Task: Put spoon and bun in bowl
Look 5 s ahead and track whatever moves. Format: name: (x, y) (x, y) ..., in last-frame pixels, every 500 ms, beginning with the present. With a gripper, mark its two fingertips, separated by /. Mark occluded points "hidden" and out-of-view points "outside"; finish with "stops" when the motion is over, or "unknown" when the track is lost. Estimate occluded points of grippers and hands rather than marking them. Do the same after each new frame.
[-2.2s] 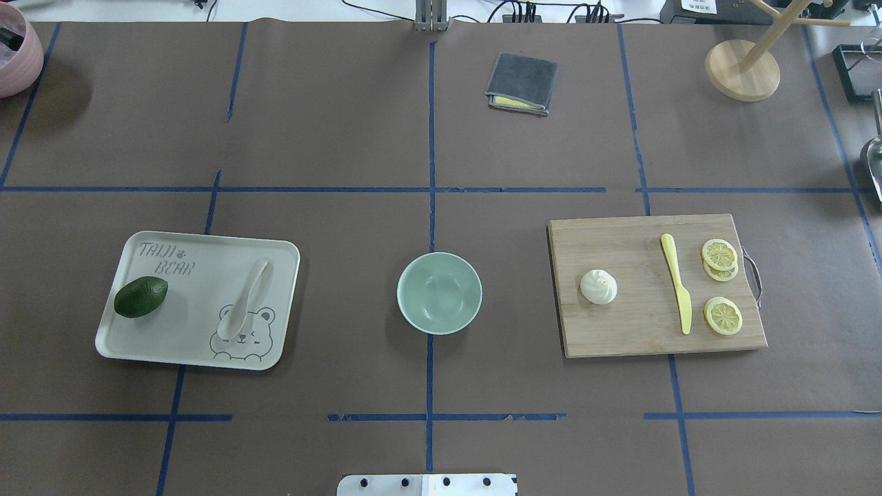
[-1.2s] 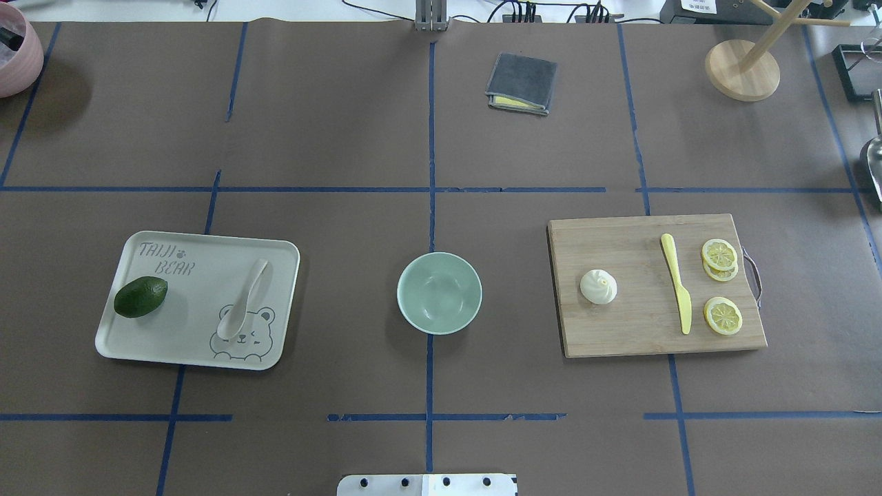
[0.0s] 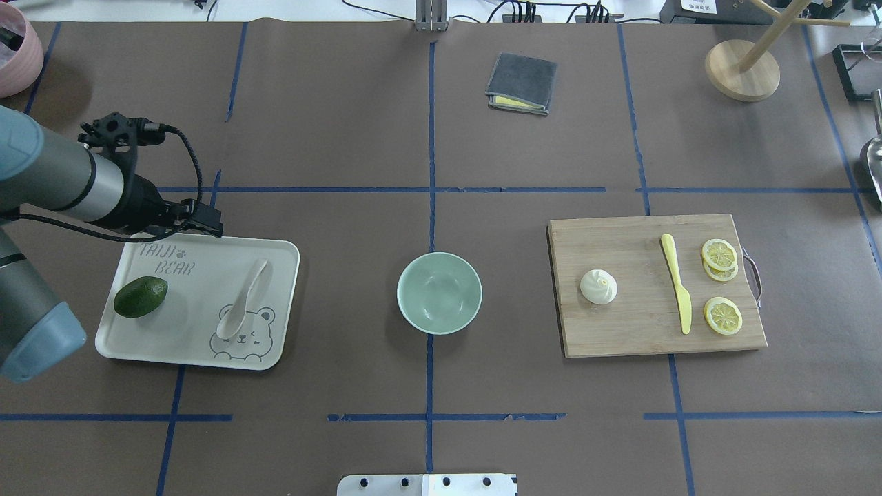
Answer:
white ceramic spoon: (241, 302) (241, 302) (241, 302) (241, 302) (241, 302) (241, 302) (241, 298) (241, 294) (242, 286) (254, 249) (268, 240)
robot's left gripper: (171, 231)/(223, 232) (203, 256)/(254, 258) (221, 273)/(268, 276) (228, 277)/(268, 279) (234, 282)/(267, 284) (238, 288)/(268, 290) (244, 289)/(263, 291) (251, 289)/(255, 289) (245, 271)/(249, 271) (255, 227)/(259, 227) (270, 216)/(274, 215)
robot's right gripper: outside (839, 157)/outside (796, 166)/(849, 180) (777, 172)/(829, 186) (774, 173)/(827, 186) (771, 175)/(823, 188) (742, 179)/(795, 192) (690, 190)/(743, 204) (642, 209)/(694, 221) (592, 254)/(644, 262) (582, 279)/(632, 284)

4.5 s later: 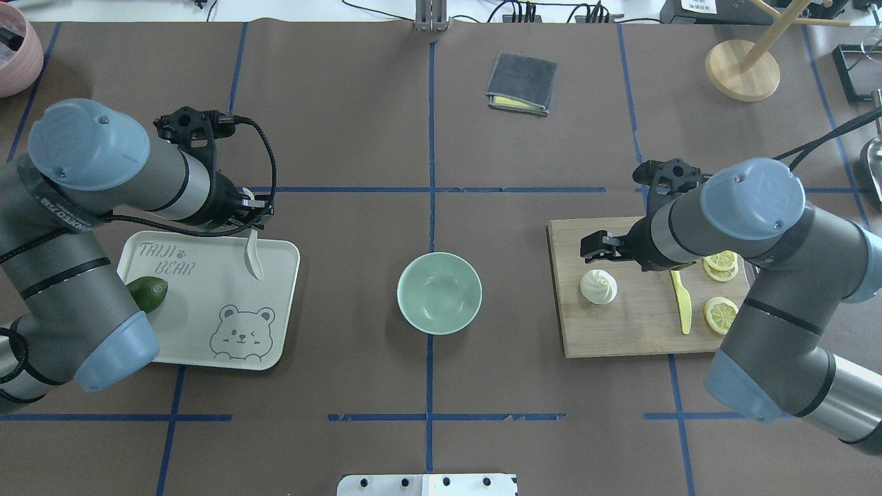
white ceramic spoon: (254, 249) (268, 240) (281, 236) (330, 235) (403, 244) (430, 263) (436, 276) (437, 281) stops
white steamed bun: (598, 287) (598, 287) (598, 287) (601, 285) (606, 271) (611, 250) (600, 239) (558, 244) (490, 264) (448, 277) (452, 290)
robot's left gripper: (254, 227)/(259, 227) (269, 216)/(274, 216) (278, 213)/(282, 212) (323, 209)/(327, 207) (393, 220)/(397, 219) (422, 240)/(426, 239) (417, 251)/(437, 244) (354, 223)/(405, 205) (243, 157)/(302, 152) (99, 101)/(161, 111) outside/(41, 93)
robot's right gripper: (593, 253)/(645, 261) (582, 279)/(632, 284) (583, 284)/(626, 288) (596, 286)/(607, 287) (601, 266)/(608, 267) (607, 246)/(613, 247) (600, 235)/(607, 236) (560, 230)/(570, 233) (488, 254)/(500, 257) (442, 269)/(459, 273) (417, 263)/(470, 276)

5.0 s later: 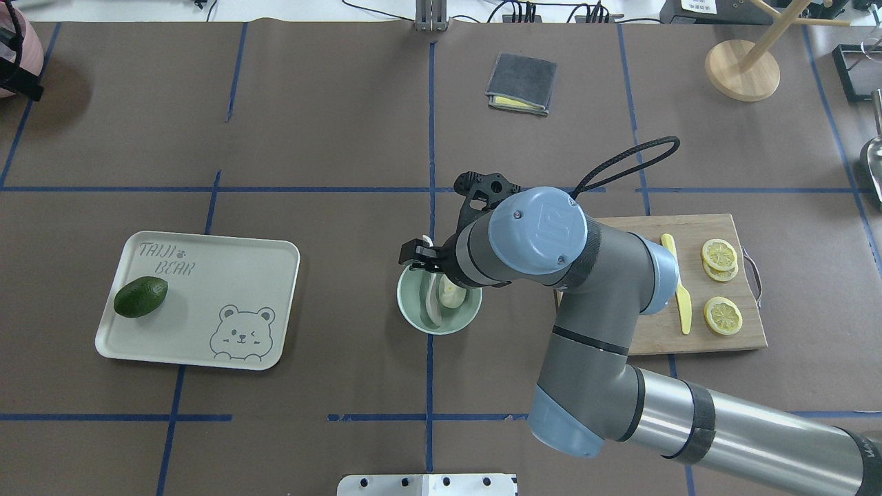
robot's left gripper: outside/(36, 93) outside outside outside outside outside outside outside stops
robot's right gripper: (417, 263)/(469, 276) (445, 252)/(501, 265) (568, 188)/(626, 193) (704, 152)/(761, 151) (853, 137)/outside outside outside outside outside outside outside

